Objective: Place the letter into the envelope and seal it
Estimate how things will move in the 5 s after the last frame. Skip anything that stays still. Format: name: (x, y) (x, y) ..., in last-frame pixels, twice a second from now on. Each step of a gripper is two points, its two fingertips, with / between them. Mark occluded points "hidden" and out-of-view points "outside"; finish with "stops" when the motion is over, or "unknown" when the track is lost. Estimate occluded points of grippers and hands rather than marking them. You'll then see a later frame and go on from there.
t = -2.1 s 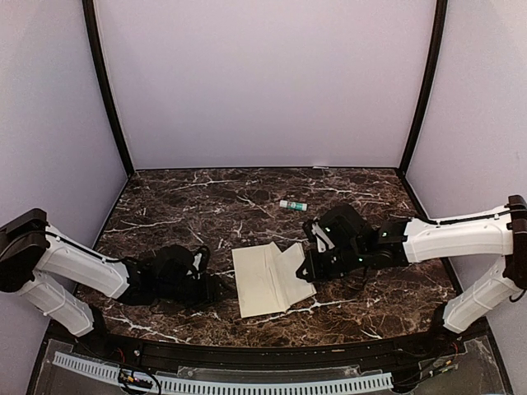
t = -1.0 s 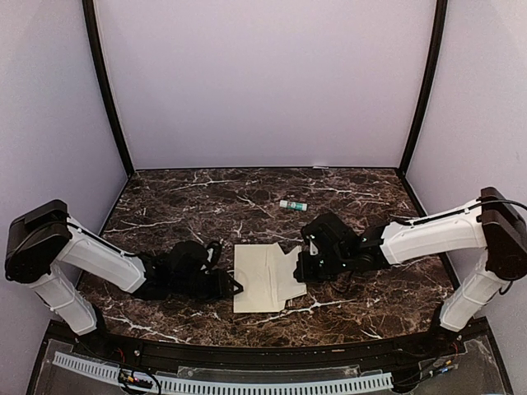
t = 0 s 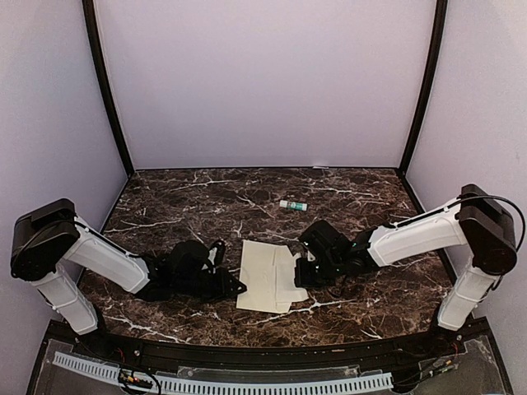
cream envelope: (267, 277) (269, 277) (272, 278) (272, 280) (273, 281) stops
folded white letter: (284, 276) (279, 277) (275, 277) (276, 279) (278, 279) (278, 279) (278, 279) (277, 279) stops
robot's left gripper: (242, 290)/(246, 288) (247, 285)/(248, 284) (248, 288)/(248, 288) (248, 290)/(248, 290) (238, 291)/(248, 286) (240, 279)/(253, 275) (242, 287)/(251, 285) (246, 288)/(252, 287) stops
robot's right gripper: (296, 281)/(296, 281) (295, 280)/(295, 280) (287, 280)/(287, 280) (285, 282)/(286, 282) (289, 265)/(301, 266) (293, 270)/(302, 270) (293, 276)/(300, 276) (293, 280)/(299, 280) (287, 282)/(292, 282) stops

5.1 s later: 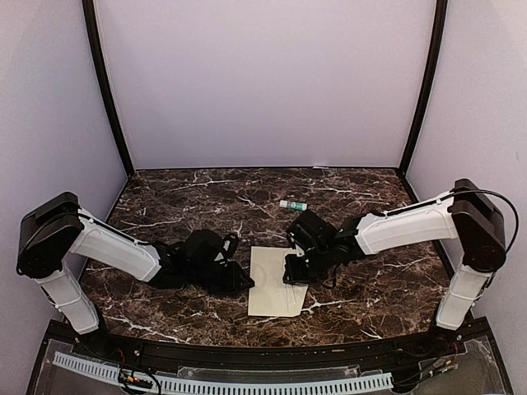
robot's left gripper: (248, 285)/(253, 284) (247, 285)/(253, 283) (247, 292)/(253, 291) (250, 297)/(255, 296) (252, 298)/(257, 296) (254, 297)/(259, 296) (255, 298)/(259, 297) (248, 294)/(259, 292) (241, 284)/(254, 281) (249, 288)/(259, 286) (253, 290)/(261, 288)
robot's right gripper: (285, 280)/(293, 279) (291, 283)/(301, 283) (290, 288)/(300, 288) (289, 291)/(298, 291) (285, 292)/(294, 292) (283, 291)/(291, 291) (282, 292)/(290, 292) (282, 288)/(292, 288) (284, 271)/(297, 271) (281, 278)/(293, 278) (277, 278)/(289, 279)

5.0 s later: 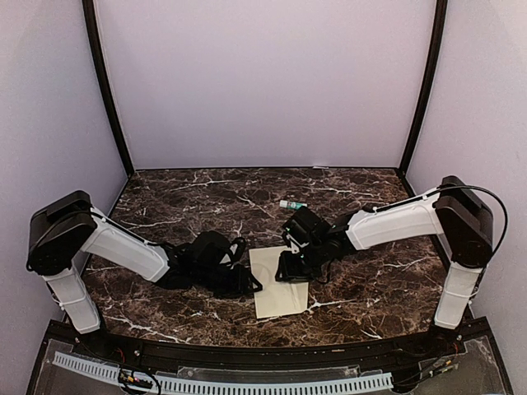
green and white glue stick: (293, 205) (293, 205) (293, 205) (293, 205) (293, 205) (293, 205) (292, 208) (290, 211) (290, 209) (290, 189) (270, 232)
small white glue cap: (283, 203) (283, 203) (283, 203) (283, 203) (283, 203) (283, 203) (282, 204) (281, 206) (282, 203) (280, 181) (256, 220)
robot's left gripper: (253, 290)/(261, 288) (251, 288)/(260, 285) (213, 226)/(231, 219) (155, 205)/(174, 199) (139, 210)/(160, 206) (142, 216)/(162, 212) (144, 216)/(163, 212) (144, 217)/(164, 212) (147, 215)/(165, 210) (183, 215)/(196, 207) (230, 219)/(235, 208)
robot's right gripper: (277, 278)/(289, 279) (277, 278)/(289, 279) (290, 220)/(313, 221) (308, 212)/(329, 212) (299, 204)/(317, 200) (290, 207)/(306, 200) (288, 210)/(301, 203) (287, 216)/(294, 211) (286, 218)/(290, 215) (285, 188)/(290, 185) (264, 236)/(267, 233)

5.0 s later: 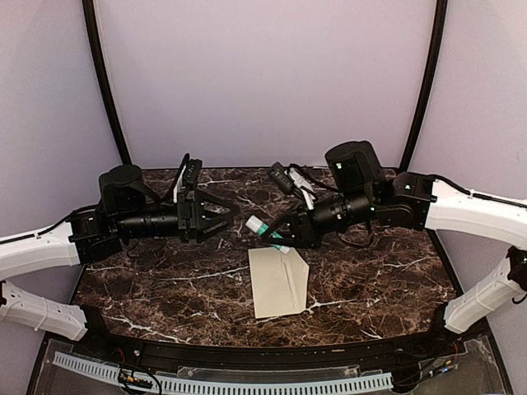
green and white glue stick: (268, 235) (267, 240) (268, 241) (260, 227) (259, 215) (262, 215) (263, 213) (262, 214) (262, 215) (274, 214) (284, 213)
small white glue cap: (254, 224) (250, 230) (251, 231) (242, 218) (239, 209) (240, 208) (242, 205) (241, 207) (241, 207) (213, 191) (173, 209)
robot's left gripper: (233, 222)/(238, 210) (252, 239)/(259, 230) (259, 232)/(262, 228) (250, 219)/(252, 215) (248, 207)/(248, 202) (250, 206)/(250, 202) (248, 207)/(248, 199) (245, 209)/(246, 202) (247, 208)/(247, 203) (219, 194)/(218, 189) (176, 213)/(181, 209)
robot's right gripper: (263, 238)/(266, 234) (261, 244)/(264, 240) (262, 246)/(265, 241) (269, 242)/(285, 227) (259, 222)/(269, 218) (250, 216)/(254, 215) (252, 212)/(254, 212) (252, 215)/(254, 215) (251, 215)/(253, 215) (262, 215)/(265, 215) (273, 212)/(276, 212)

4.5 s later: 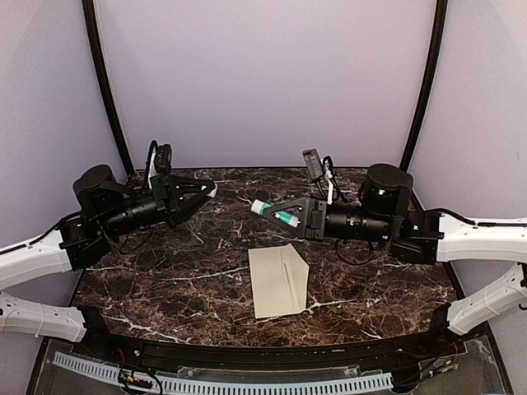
green and white glue stick: (275, 214) (285, 213) (288, 215) (288, 215) (289, 216) (290, 216) (285, 219) stops
small white glue cap: (211, 189) (170, 213) (148, 256) (144, 258) stops
robot's left gripper: (215, 191)/(214, 186) (174, 218)/(179, 215) (142, 255)/(148, 252) (138, 260)/(145, 257) (131, 260)/(151, 251) (181, 217)/(191, 205) (258, 210)/(256, 199) (269, 210)/(268, 203) (273, 211)/(272, 208) (274, 215)/(273, 208) (274, 209)/(274, 207)
robot's right gripper: (264, 214)/(267, 213) (274, 212)/(276, 212) (277, 214)/(280, 213) (277, 214)/(280, 214) (278, 215)/(280, 214) (279, 215)/(281, 215) (274, 217)/(275, 216) stops

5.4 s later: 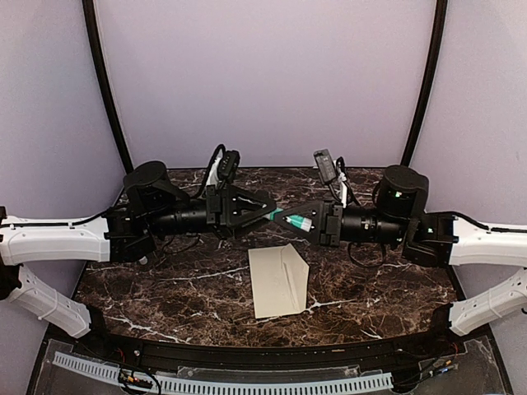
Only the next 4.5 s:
green and white glue stick: (287, 218) (291, 214) (291, 215) (290, 216) (287, 219) (287, 224) (282, 225) (277, 225) stops
robot's left gripper: (275, 214)/(275, 206) (278, 220)/(277, 212) (273, 213)/(274, 203) (273, 211)/(274, 203) (275, 213)/(276, 208) (274, 217)/(275, 213) (268, 220)/(269, 216) (264, 216)/(264, 211) (269, 226)/(270, 214) (272, 220)/(273, 215)
robot's right gripper: (275, 216)/(277, 215) (279, 214)/(281, 213) (279, 214)/(280, 213) (278, 216)/(280, 215) (275, 220)/(277, 219) (276, 224)/(279, 222) (280, 227)/(285, 225) stops

